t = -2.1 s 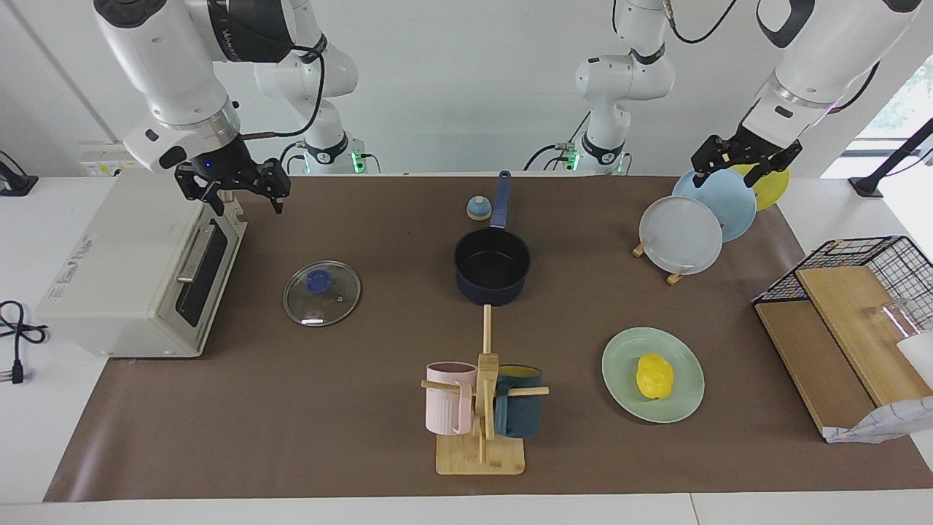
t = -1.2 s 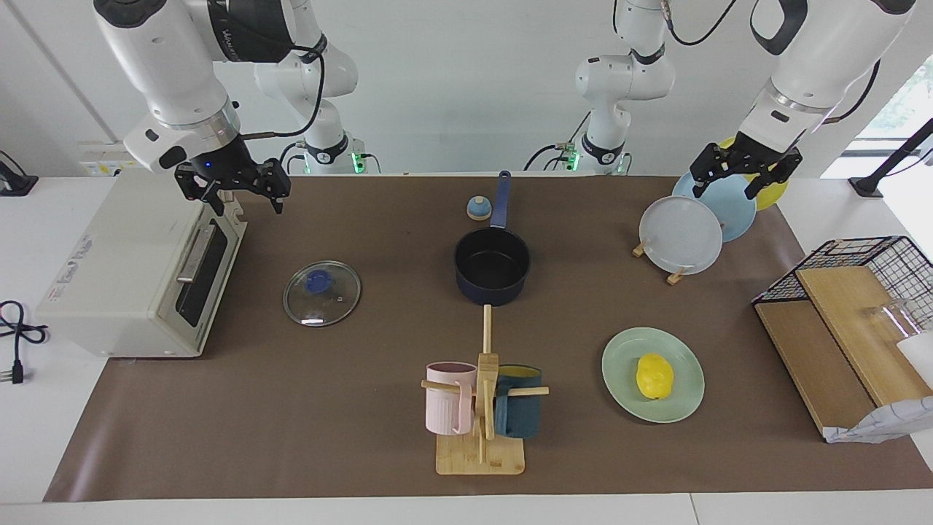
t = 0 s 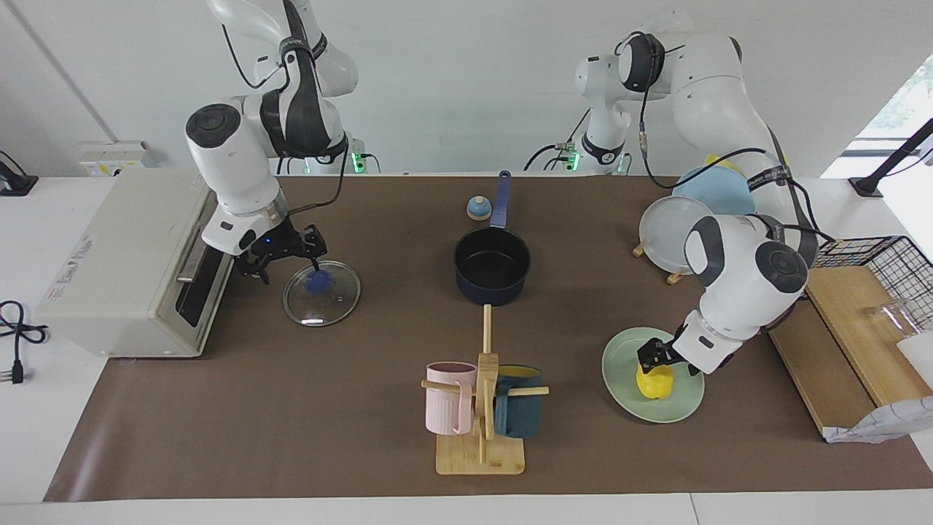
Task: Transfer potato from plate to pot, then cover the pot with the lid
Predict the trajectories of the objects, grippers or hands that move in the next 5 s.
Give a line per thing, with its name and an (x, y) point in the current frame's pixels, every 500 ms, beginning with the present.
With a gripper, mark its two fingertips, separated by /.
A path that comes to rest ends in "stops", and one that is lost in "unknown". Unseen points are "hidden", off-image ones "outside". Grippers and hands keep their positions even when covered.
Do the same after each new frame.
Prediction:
yellow potato: (655, 376) (655, 376) (655, 376) (667, 340) (626, 311) (567, 285) (507, 259) (494, 264) stops
glass lid with blue knob: (322, 293) (322, 293) (322, 293) (322, 293) (322, 293) (322, 292) (322, 292) (333, 289) (337, 287) (345, 283) (401, 256)
robot's left gripper: (646, 376)/(690, 378) (644, 382)/(688, 384) (635, 382)/(676, 385) (645, 366)/(677, 366) (613, 270)/(646, 267) (516, 261)/(544, 259) (489, 261)/(516, 260) (479, 270)/(504, 268) (478, 273)/(504, 271) (492, 268)/(532, 263) (607, 238)/(652, 234)
robot's right gripper: (278, 292)/(321, 279) (307, 298)/(346, 282) (302, 297)/(340, 280) (302, 296)/(340, 280) (303, 295)/(338, 281) (308, 295)/(335, 283) (308, 292)/(334, 281) (320, 287)/(347, 276) (323, 287)/(349, 276) (327, 285)/(354, 275) (390, 252)/(419, 245)

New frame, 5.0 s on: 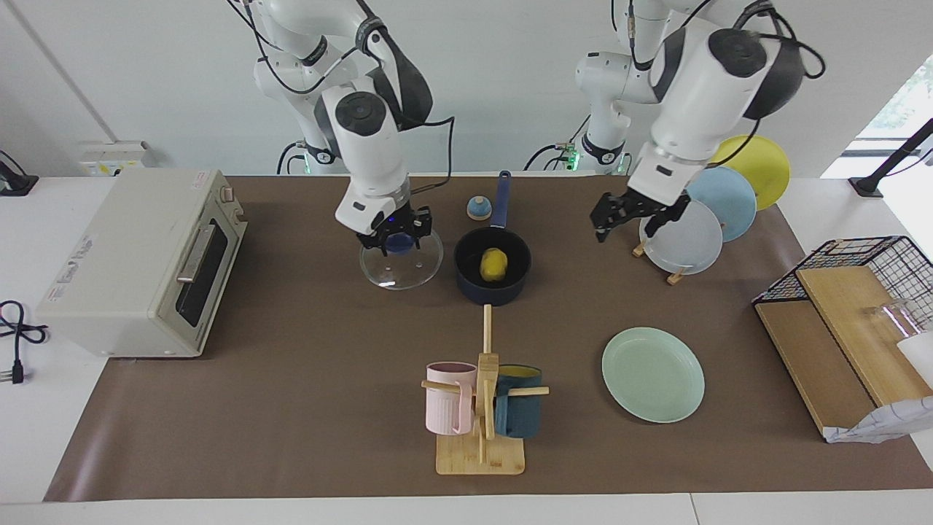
glass lid with blue knob: (401, 257) (470, 229) (482, 230) (487, 234) (489, 246) (490, 252) stops
robot's left gripper: (606, 239)/(651, 234) (708, 213)/(755, 216) (703, 209)/(751, 211) (717, 199)/(767, 200) (716, 200)/(766, 200) (716, 201)/(766, 199) (711, 202)/(759, 199) (708, 202)/(756, 199) stops
robot's right gripper: (389, 252)/(418, 246) (457, 223)/(485, 221) (472, 227)/(500, 225) (474, 233)/(502, 230) (477, 246)/(504, 243) (480, 249)/(507, 246) (481, 252)/(509, 248) (481, 255)/(508, 251) (482, 255)/(509, 251) (481, 256)/(510, 251) (472, 254)/(513, 248)

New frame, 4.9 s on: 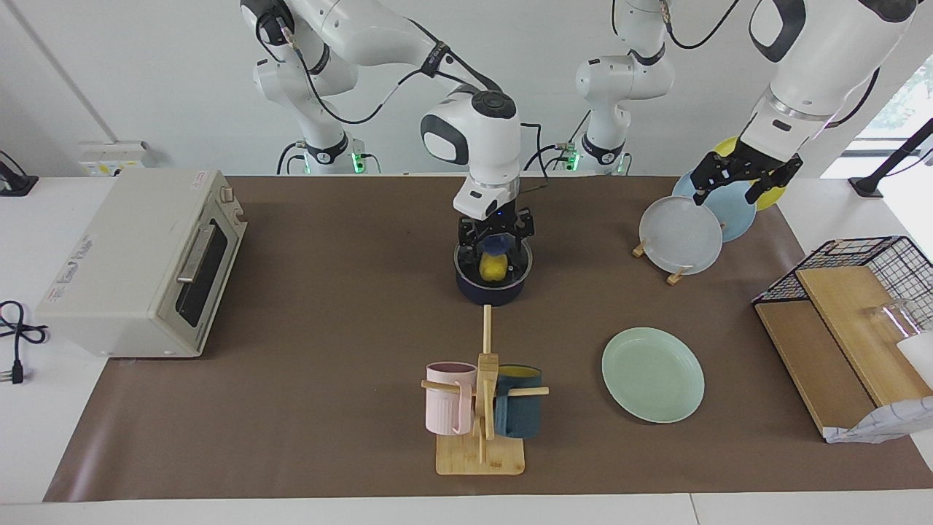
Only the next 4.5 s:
robot's right gripper: (476, 256)/(516, 250) (434, 233)/(481, 229) (302, 210)/(355, 205) (237, 212)/(291, 208) (214, 211)/(268, 209) (216, 211)/(269, 209) (216, 206)/(268, 204) (207, 211)/(260, 210) (199, 210)/(252, 210) (196, 210)/(249, 210)

